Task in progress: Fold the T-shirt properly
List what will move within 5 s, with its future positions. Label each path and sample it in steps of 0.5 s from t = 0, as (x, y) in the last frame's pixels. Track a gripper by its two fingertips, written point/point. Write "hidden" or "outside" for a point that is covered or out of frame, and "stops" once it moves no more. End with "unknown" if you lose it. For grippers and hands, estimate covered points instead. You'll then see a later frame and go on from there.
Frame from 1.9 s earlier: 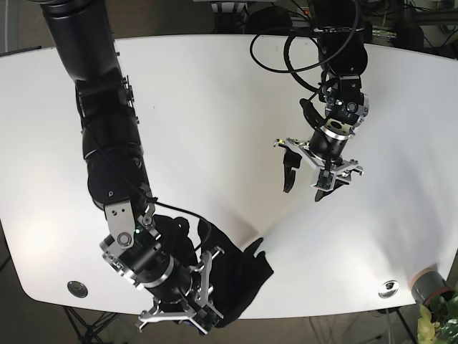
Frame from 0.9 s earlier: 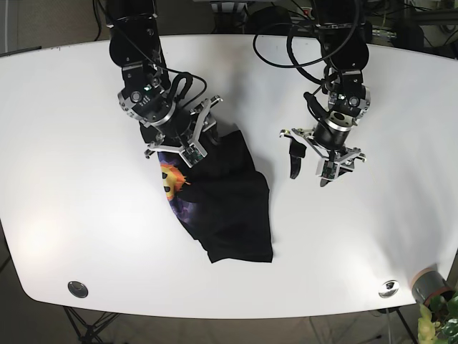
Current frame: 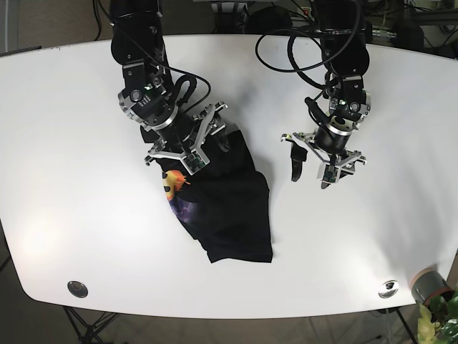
black printed T-shirt: (212, 187) (212, 186) (213, 186) (214, 187) (212, 184) (210, 176) (210, 176) (210, 176) (211, 176) (212, 180) (213, 194)
robot's left gripper: (323, 187)/(298, 181) (324, 188)/(298, 181) (323, 187)/(298, 181) (324, 187)/(299, 181) (323, 186)/(298, 179) (323, 188)/(298, 181) (328, 187)/(303, 180) (338, 182)/(314, 177) (338, 180)/(313, 175) (338, 180)/(313, 175) (336, 176)/(311, 171)
robot's right gripper: (225, 151)/(197, 169) (218, 149)/(211, 154) (214, 158)/(211, 160) (204, 221)/(202, 221) (179, 319)/(177, 320) (201, 262)/(162, 280) (235, 172)/(203, 188) (239, 150)/(210, 166) (230, 153)/(224, 156) (224, 179)/(222, 180) (184, 291)/(182, 292)

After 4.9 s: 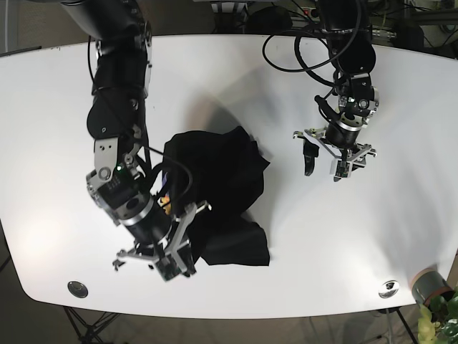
black printed T-shirt: (214, 196) (209, 184) stops
robot's left gripper: (336, 180)/(311, 175) (303, 164)/(279, 153) (327, 166)/(302, 157) (328, 163)/(304, 156) (328, 164)/(304, 156) (328, 164)/(304, 156) (328, 164)/(304, 156) (328, 164)/(304, 156) (327, 164)/(303, 156) (326, 165)/(302, 157) (326, 173)/(302, 165)
robot's right gripper: (190, 270)/(188, 271) (165, 337)/(163, 338) (206, 224)/(169, 242) (223, 175)/(194, 187) (219, 180)/(190, 185) (214, 180)/(204, 182) (205, 182)/(203, 182) (198, 192)/(196, 193) (189, 228)/(187, 229) (172, 295)/(170, 296) (206, 222)/(166, 231)

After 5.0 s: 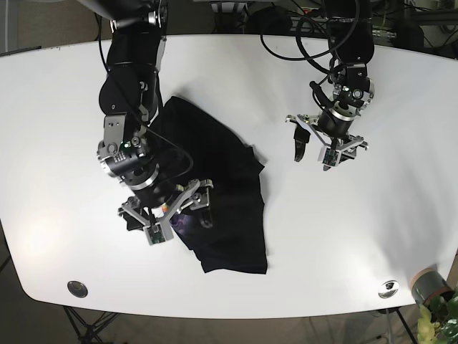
black printed T-shirt: (209, 186) (209, 186) (210, 187) (206, 200) (171, 247) (180, 269) (189, 292) (192, 269) (196, 261) (200, 270) (201, 272)
robot's left gripper: (326, 173)/(302, 165) (326, 173)/(301, 165) (326, 172)/(302, 165) (319, 172)/(295, 164) (292, 154)/(269, 142) (293, 152)/(270, 140) (295, 189)/(269, 179) (282, 195)/(257, 185) (244, 199)/(221, 186) (233, 211)/(211, 201) (231, 217)/(209, 206)
robot's right gripper: (206, 222)/(166, 231) (188, 191)/(153, 193) (185, 189)/(175, 189) (175, 220)/(172, 220) (166, 311)/(163, 311) outside outside (199, 332)/(196, 332) (200, 339)/(197, 340) outside outside

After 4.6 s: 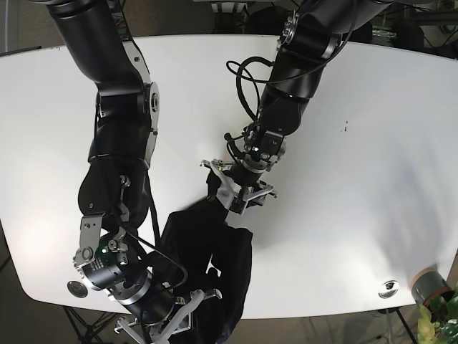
black printed T-shirt: (201, 272) (201, 272) (202, 273) (205, 275) (220, 286) (236, 297) (237, 279) (230, 242) (222, 205) (227, 188) (235, 177)
robot's left gripper: (236, 212)/(214, 202) (225, 218)/(203, 207) (200, 216)/(195, 214) (215, 217)/(214, 217) (284, 274)/(283, 274) (356, 319)/(355, 319) (371, 307)/(370, 306) (361, 243)/(361, 242) (360, 191)/(359, 190) (374, 162)/(374, 162) (380, 155)/(380, 155)
robot's right gripper: outside outside outside outside outside outside (152, 331)/(150, 331) (138, 250)/(136, 250) (139, 179)/(137, 178) (151, 129)/(139, 126) (152, 119)/(134, 115)

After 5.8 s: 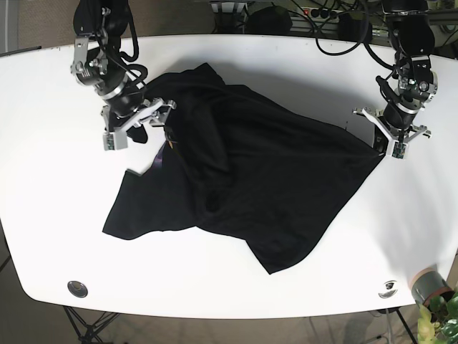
black printed T-shirt: (240, 169) (240, 169) (240, 169) (240, 168) (240, 168) (237, 166) (239, 219) (217, 251) (183, 263) (166, 246) (165, 244)
robot's left gripper: (380, 154)/(379, 154) (380, 154)/(380, 154) (380, 154)/(379, 154) (380, 154)/(379, 154) (380, 155)/(379, 155) (383, 166)/(382, 166) (412, 237)/(412, 237) (426, 310)/(425, 310) (438, 318)/(437, 318) (384, 244)/(370, 243) (317, 242)/(291, 238)
robot's right gripper: (178, 143)/(148, 143) (195, 173)/(167, 176) (204, 174)/(179, 177) (223, 166)/(198, 170) (209, 169)/(208, 169) (160, 192)/(159, 192) (114, 249)/(112, 249) (93, 323)/(91, 323) (74, 326)/(73, 326) (84, 245)/(83, 244) (89, 226)/(88, 225)

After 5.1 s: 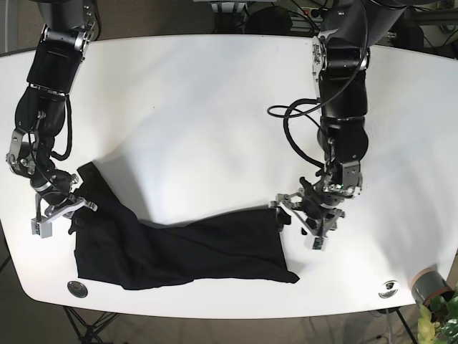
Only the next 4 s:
black printed T-shirt: (165, 244) (165, 244) (172, 242) (217, 223) (236, 183) (233, 172) stops
robot's left gripper: (304, 237)/(279, 233) (283, 229)/(258, 224) (277, 222)/(275, 221) (334, 192)/(332, 191) (384, 173)/(382, 172) (394, 164)/(378, 162) (397, 175)/(381, 172) (410, 214)/(379, 219) (386, 221)/(359, 228)
robot's right gripper: (89, 223)/(88, 223) (94, 223)/(93, 223) (98, 221)/(97, 221) (105, 207)/(104, 207) (109, 168)/(107, 168) (118, 167)/(116, 167) (120, 168)/(118, 167) (120, 168)/(119, 168) (136, 169)/(134, 169)

